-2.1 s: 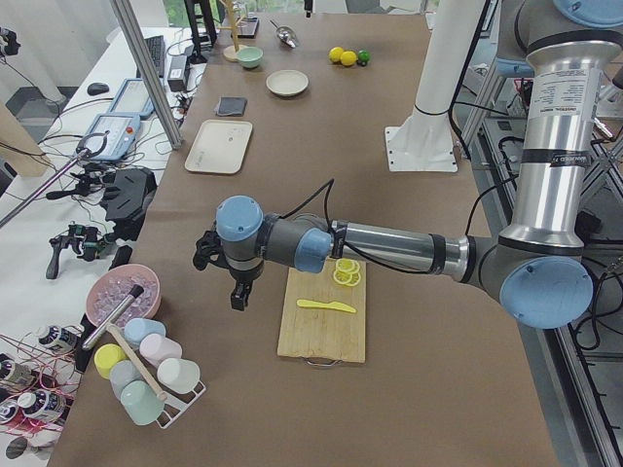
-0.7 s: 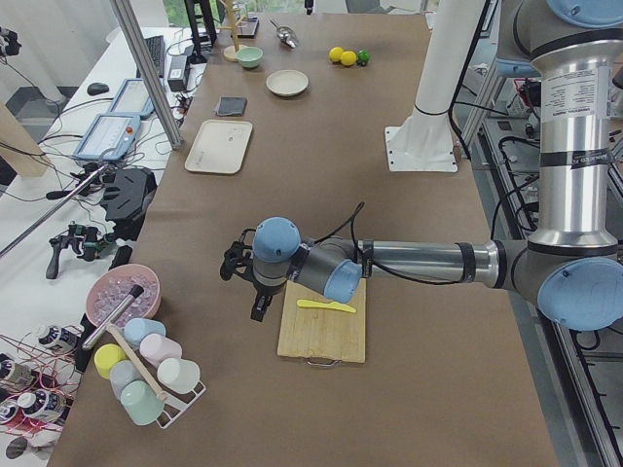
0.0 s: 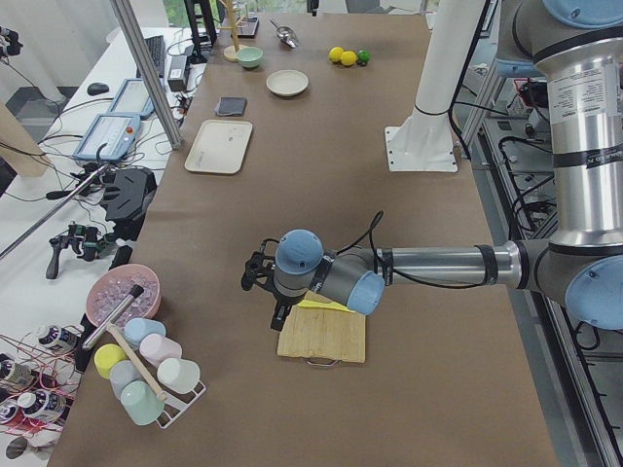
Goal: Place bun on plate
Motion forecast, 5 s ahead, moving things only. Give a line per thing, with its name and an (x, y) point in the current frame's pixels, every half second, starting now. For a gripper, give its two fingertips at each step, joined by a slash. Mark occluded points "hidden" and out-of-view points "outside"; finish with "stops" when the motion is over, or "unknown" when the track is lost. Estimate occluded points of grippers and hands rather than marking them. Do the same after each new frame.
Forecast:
round cream plate: (287, 83) (287, 83) (287, 83) (287, 83) (287, 83) (288, 83) (288, 84) (289, 86) (296, 103) (303, 121) (309, 135)
robot's left gripper: (279, 322)/(291, 291) (285, 326)/(297, 294) (286, 324)/(297, 292) (285, 319)/(297, 288) (282, 318)/(294, 287) (282, 311)/(292, 281) (282, 310)/(292, 280) (282, 309)/(292, 279) (279, 299)/(284, 270) (279, 284)/(283, 258) (291, 269)/(290, 245)
robot's right gripper: (314, 16)/(312, 10) (317, 17)/(316, 11) (318, 17)/(316, 11) (306, 32)/(305, 26) (293, 62)/(292, 54) (291, 72)/(291, 65) (290, 76)/(291, 72) (290, 75)/(290, 74) (290, 84)/(290, 83) (306, 112)/(307, 111) (317, 123)/(317, 123)

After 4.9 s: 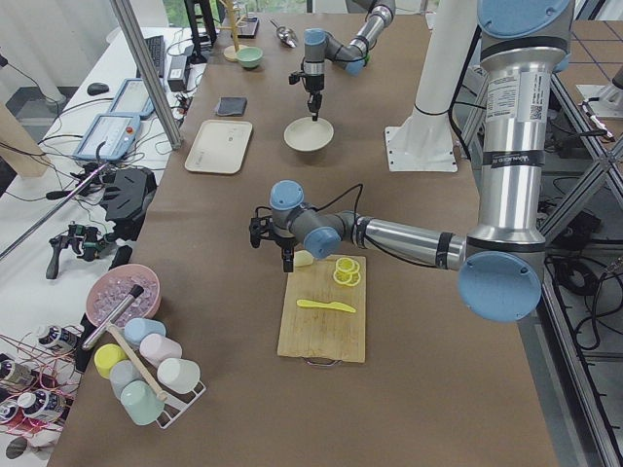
small pale bun: (303, 258) (303, 258) (303, 256) (303, 225) (304, 195) (307, 171) (313, 152) (317, 140) stops
robot's left gripper: (288, 271)/(288, 246) (298, 269)/(297, 246) (302, 268)/(300, 250) (301, 258)/(301, 254) (300, 211)/(299, 206) (309, 159)/(307, 155) (314, 144)/(312, 140) (317, 146)/(315, 141) (316, 152)/(315, 135) (298, 149)/(298, 130) (266, 184)/(274, 164)
robot's right gripper: (315, 121)/(315, 121) (319, 125)/(320, 125) (320, 126)/(320, 125) (318, 129)/(323, 125) (308, 116)/(315, 110) (289, 86)/(295, 80) (289, 60)/(292, 55) (292, 55)/(294, 49) (292, 54)/(294, 48) (291, 53)/(294, 48) (287, 44)/(290, 38)

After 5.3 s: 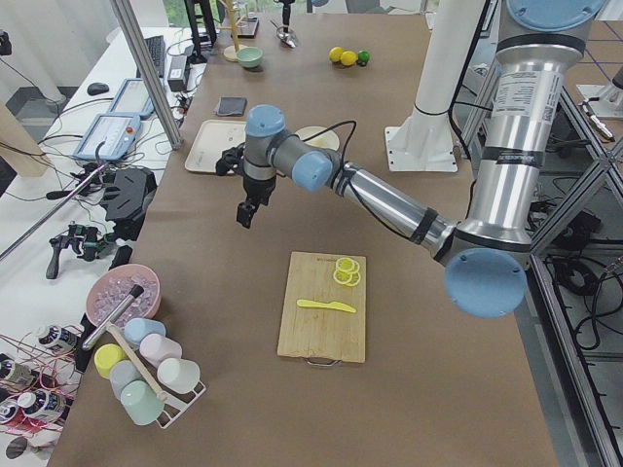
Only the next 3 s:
robot's left gripper: (248, 226)/(264, 205) (260, 292)/(281, 267) (269, 320)/(287, 292) stops
robot's right gripper: (286, 34)/(287, 27) (291, 17)/(289, 9) (300, 12)/(297, 4) (305, 7)/outside (313, 7)/outside stops

